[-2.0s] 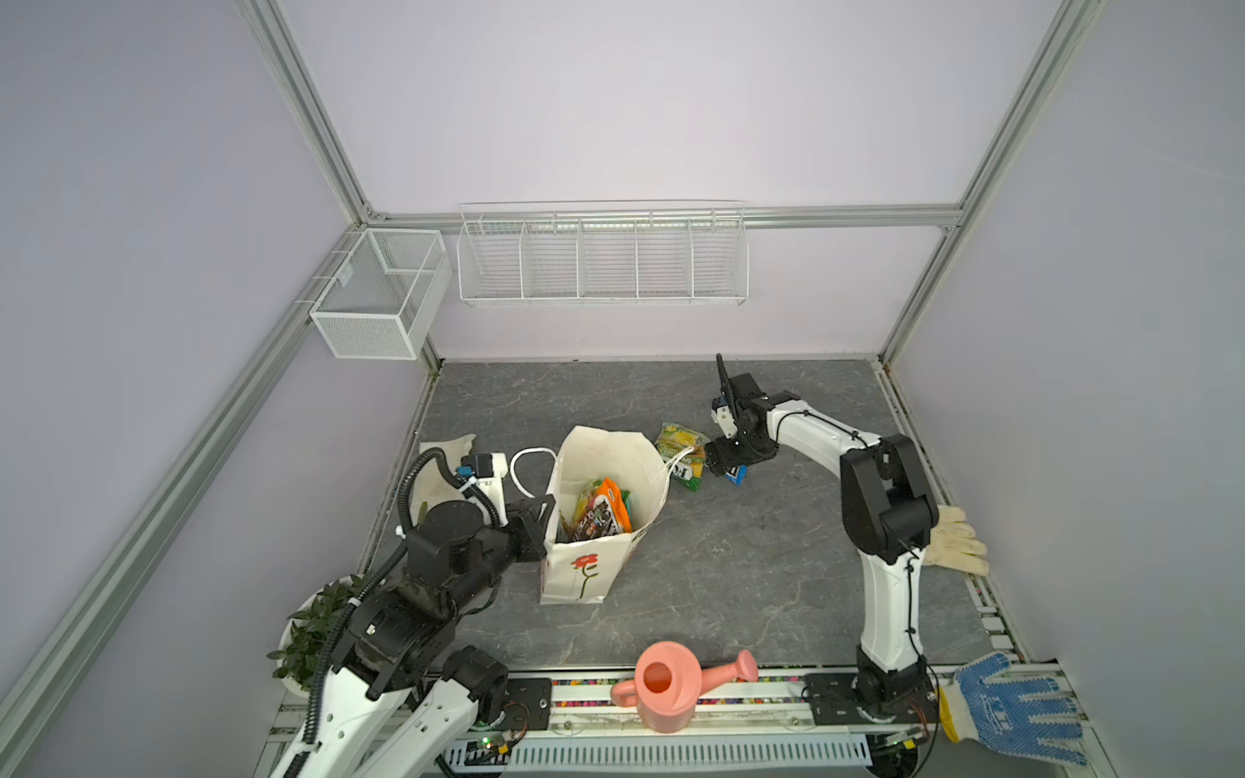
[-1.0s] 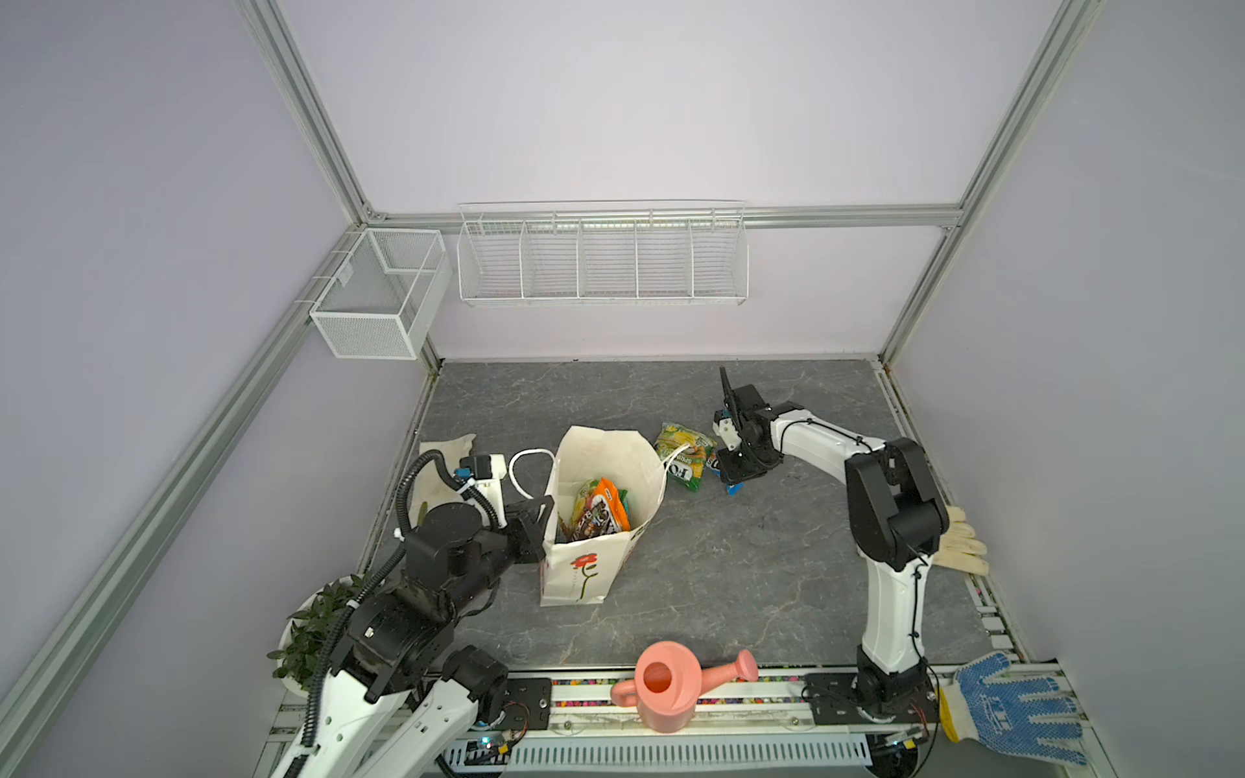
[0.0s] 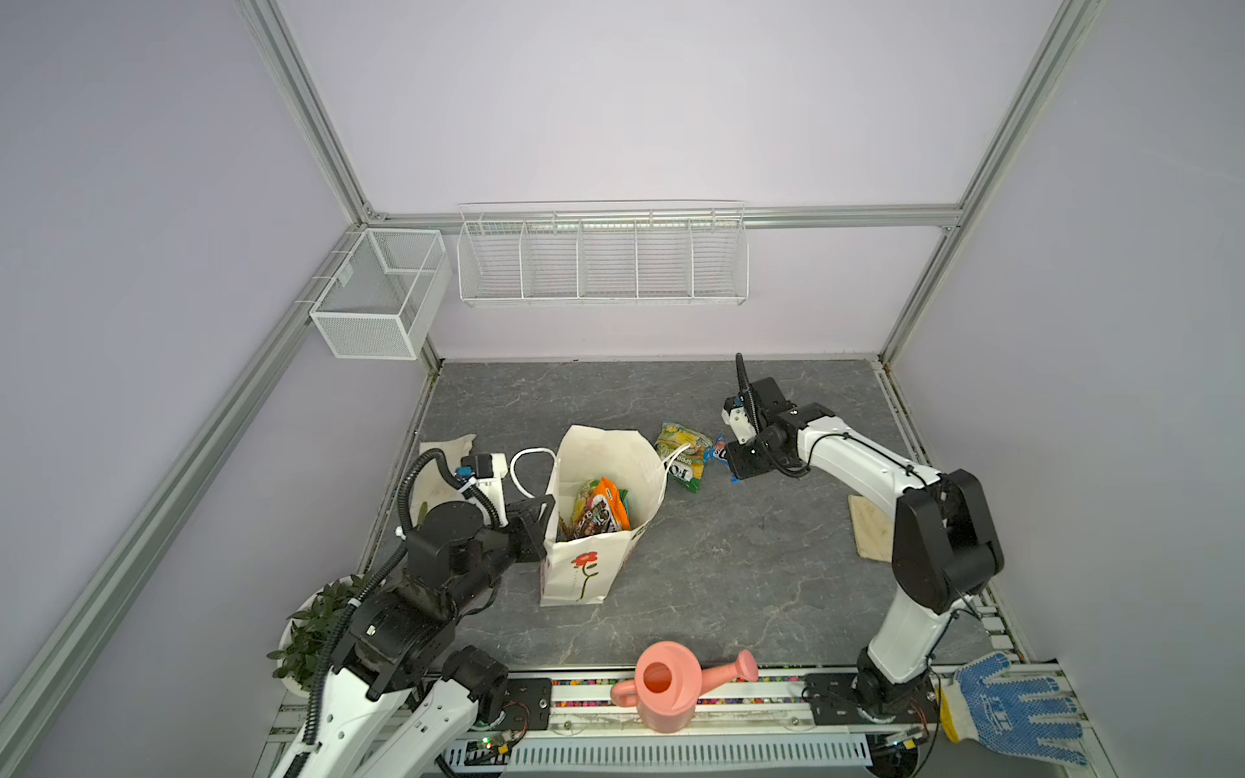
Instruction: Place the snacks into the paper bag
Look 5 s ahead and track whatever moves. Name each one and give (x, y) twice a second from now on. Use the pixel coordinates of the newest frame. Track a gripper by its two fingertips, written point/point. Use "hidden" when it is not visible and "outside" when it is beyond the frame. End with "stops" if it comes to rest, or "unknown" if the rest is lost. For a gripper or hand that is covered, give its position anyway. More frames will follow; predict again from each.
blue candy packet: (728, 459) (723, 448) (719, 437) (716, 427) (714, 424) (704, 424) (686, 431) (666, 438) (646, 446) (632, 453) (620, 459)
right gripper: (726, 455)/(729, 461) (726, 450)/(729, 455) (726, 444)/(729, 450) (725, 439)/(729, 445) (720, 438)/(724, 444) (713, 438)/(717, 445) (696, 444)/(700, 451) (676, 451)/(680, 457) (656, 458)/(660, 464) (643, 464)/(647, 470) (633, 470)/(637, 476)

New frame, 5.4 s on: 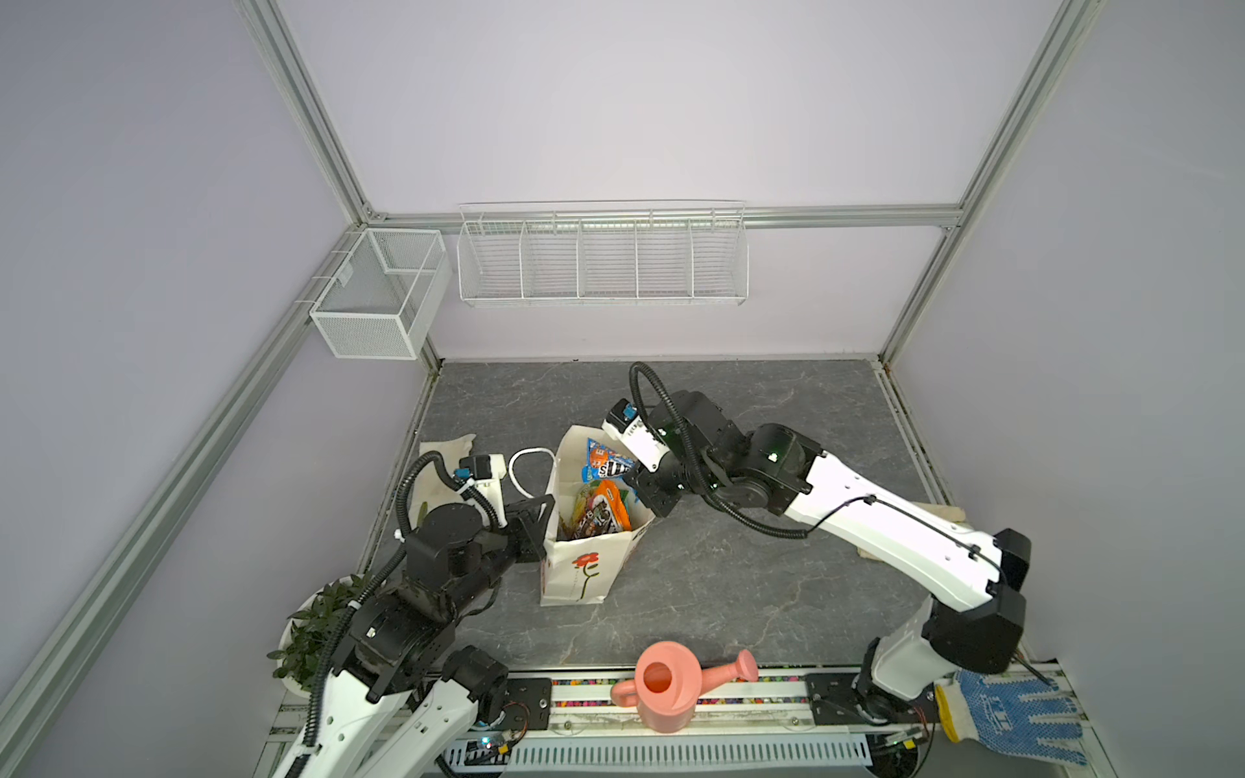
blue candy packet: (611, 465) (615, 457) (622, 461) (628, 479) (633, 504) stops
right gripper: (624, 475)/(628, 480) (627, 468)/(631, 475) (630, 467)/(638, 481) (629, 469)/(645, 493) (627, 474)/(649, 499) (652, 463)/(674, 489) (685, 451)/(706, 478) (714, 443)/(734, 473) (725, 442)/(744, 473) stops

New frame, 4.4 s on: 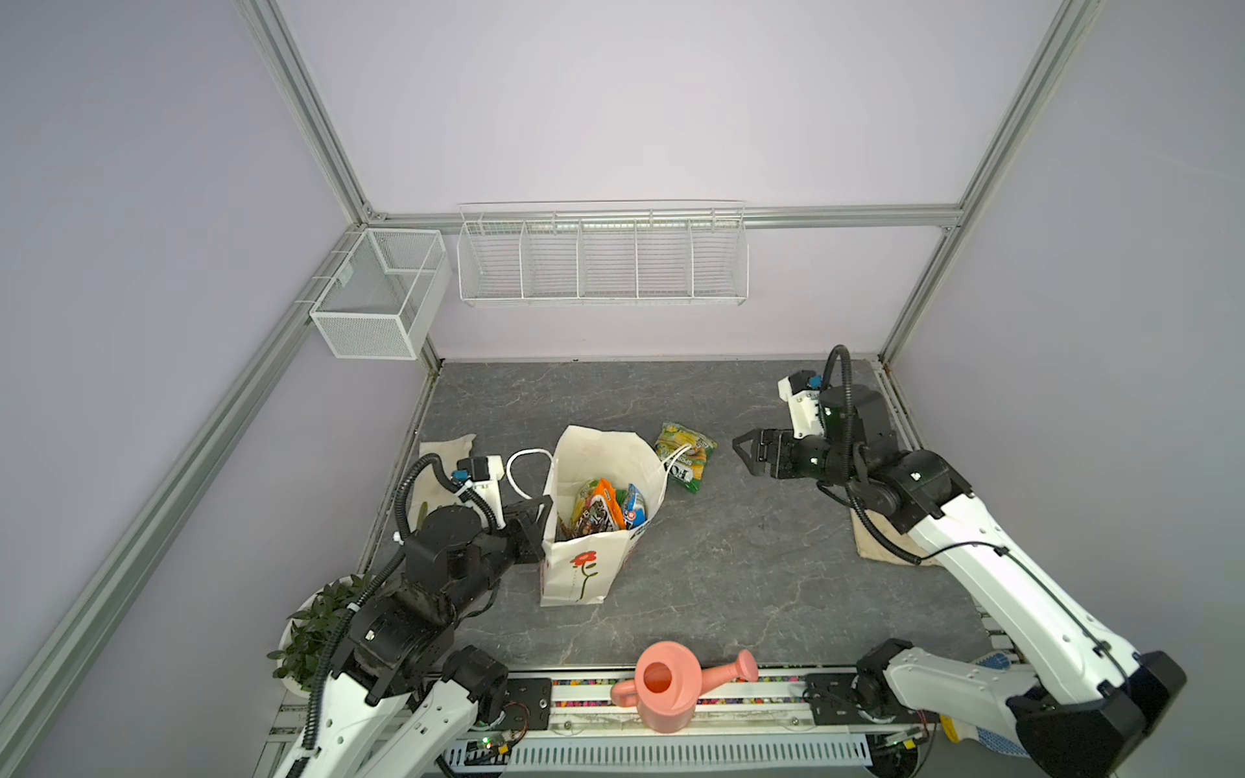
right gripper: (733, 442)/(753, 473) (730, 449)/(751, 478) (732, 449)/(753, 473) (731, 454)/(752, 473) (720, 462)/(746, 481) (713, 469)/(742, 489) (704, 472)/(732, 490) (693, 474)/(718, 490) (689, 475)/(706, 488) (687, 480)/(694, 486) (691, 473)/(696, 478)

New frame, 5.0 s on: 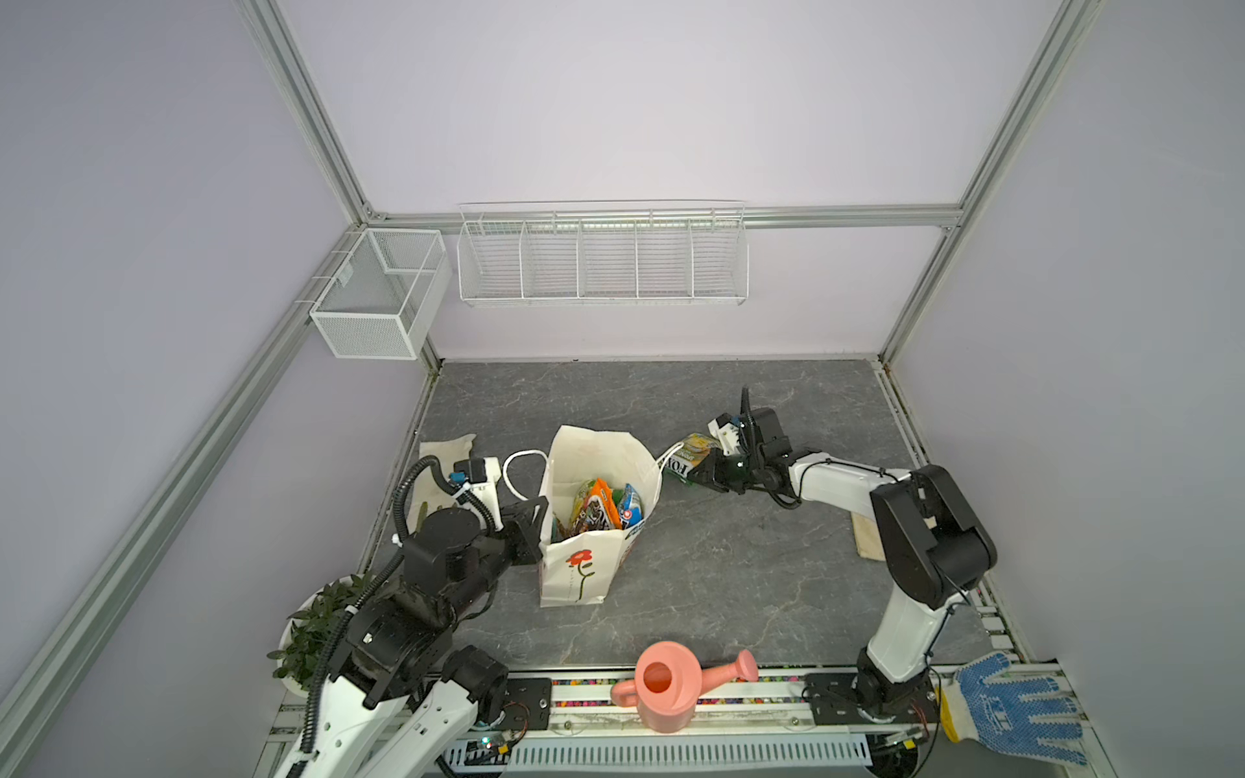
blue candy packet: (628, 508) (634, 509) (639, 511) (654, 509) (684, 501) (691, 493) (681, 483) (671, 474) (662, 470) (653, 467) (648, 467)
green and yellow snack packet: (691, 457) (705, 459) (719, 460) (738, 460) (765, 458) (777, 457) (778, 458) (780, 459) (770, 458) (757, 457) (723, 452)
white paper bag with red flower: (595, 512) (600, 511) (604, 510) (619, 505) (648, 494) (654, 487) (646, 481) (638, 476) (630, 475) (622, 476) (618, 477)
left gripper: (545, 500)/(547, 506) (551, 493)/(553, 499) (558, 486)/(560, 492) (577, 475)/(579, 481) (615, 457)/(617, 462) (622, 450)/(624, 456) (608, 450)/(610, 456) (594, 451)/(596, 457) (584, 455)/(586, 461) (574, 460)/(576, 466) (570, 461)/(572, 467)
right gripper: (691, 473)/(696, 478) (700, 468)/(705, 474) (710, 464)/(714, 469) (729, 460)/(732, 466) (761, 458)/(764, 464) (776, 457)/(778, 463) (780, 457)/(782, 464) (783, 457)/(785, 465) (779, 456)/(780, 465) (772, 455)/(772, 465) (745, 450)/(745, 460)

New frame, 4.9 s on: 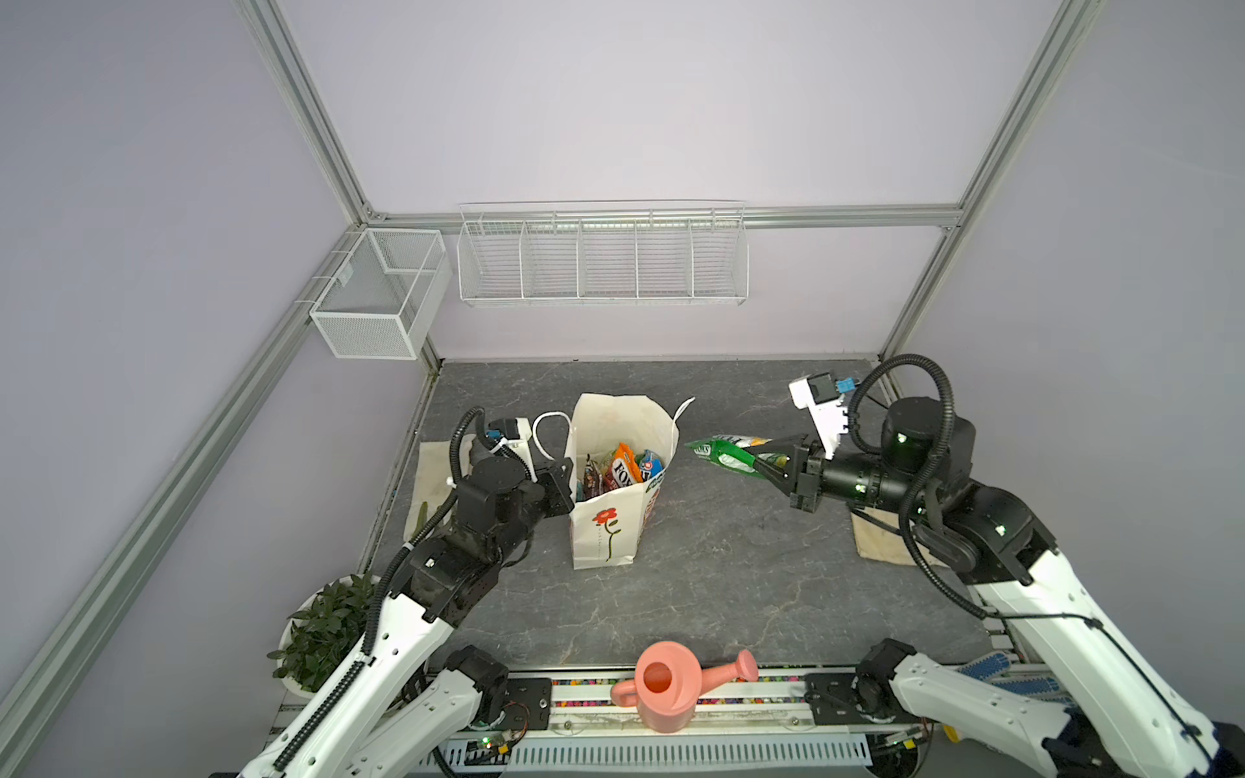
green and yellow snack packet: (731, 453) (689, 448) (647, 443) (619, 438) (607, 434) (613, 440) (613, 452) (613, 455) (609, 459) stops
right gripper: (753, 451)/(753, 461) (716, 446)/(716, 456) (678, 440)/(678, 451) (647, 433)/(647, 443) (624, 428)/(624, 438) (621, 433)/(623, 442) (616, 443)/(619, 453) (613, 444)/(617, 455) (609, 441)/(619, 459) (603, 437)/(623, 463) (623, 426)/(643, 459)

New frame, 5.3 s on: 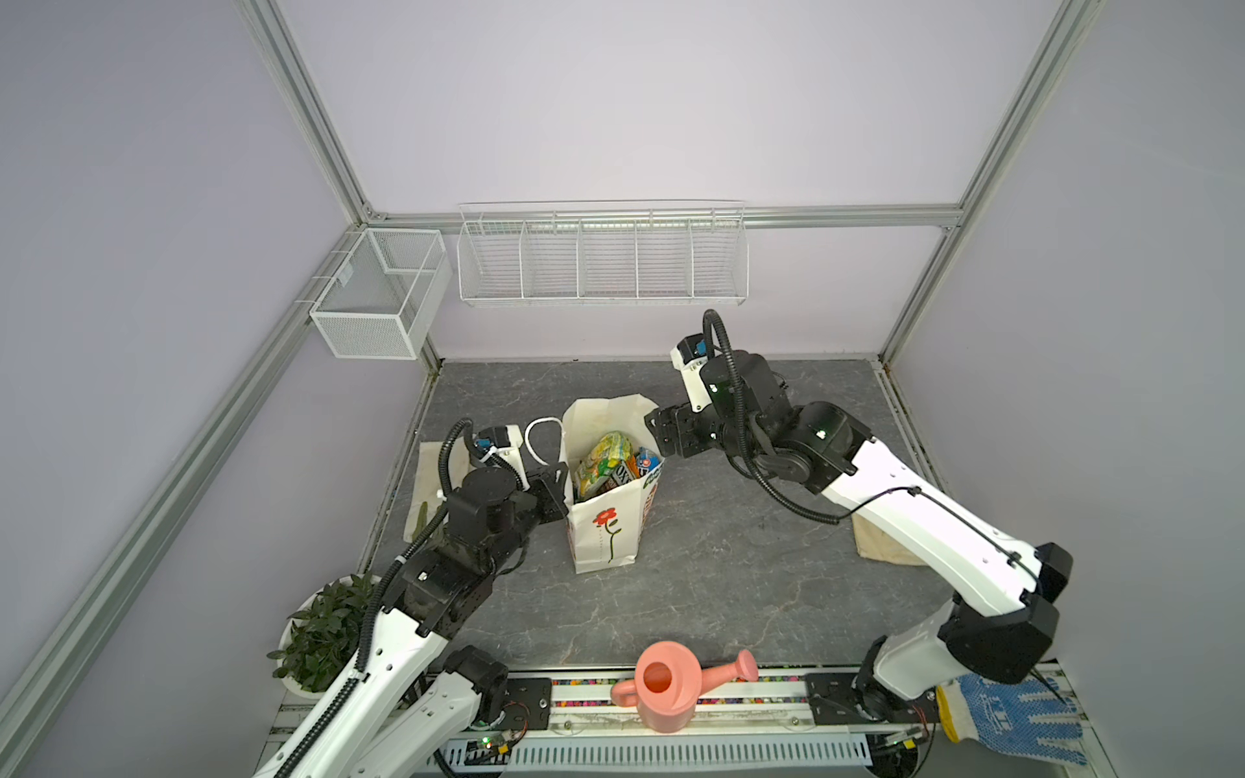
blue candy packet: (646, 465) (646, 465) (646, 465) (645, 464) (654, 460) (679, 449) hidden hidden hidden hidden (733, 436)
green and yellow snack packet: (607, 461) (607, 461) (607, 461) (607, 460) (618, 457) (645, 446) (672, 433) (689, 426) (694, 425) stops
white paper bag with red flower: (611, 480) (611, 480) (611, 480) (611, 480) (620, 477) (645, 467) (670, 454) (685, 447) (690, 445) stops
left gripper: (564, 465)/(566, 471) (564, 465)/(566, 471) (564, 465)/(566, 471) (565, 465)/(567, 471) (573, 459)/(575, 464) (594, 441)/(596, 446) (620, 421)/(622, 427) (638, 412)/(640, 418) (636, 412)/(643, 423) (623, 416)/(637, 434) (610, 419)/(631, 445)
right gripper: (646, 416)/(661, 453) (666, 412)/(678, 450) (674, 413)/(684, 450) (654, 425)/(666, 447) (675, 419)/(678, 428) (700, 406)/(702, 415) (724, 393)/(726, 403) (738, 384)/(740, 394) (742, 386)/(747, 401) (740, 393)/(749, 418) (738, 401)/(752, 434)

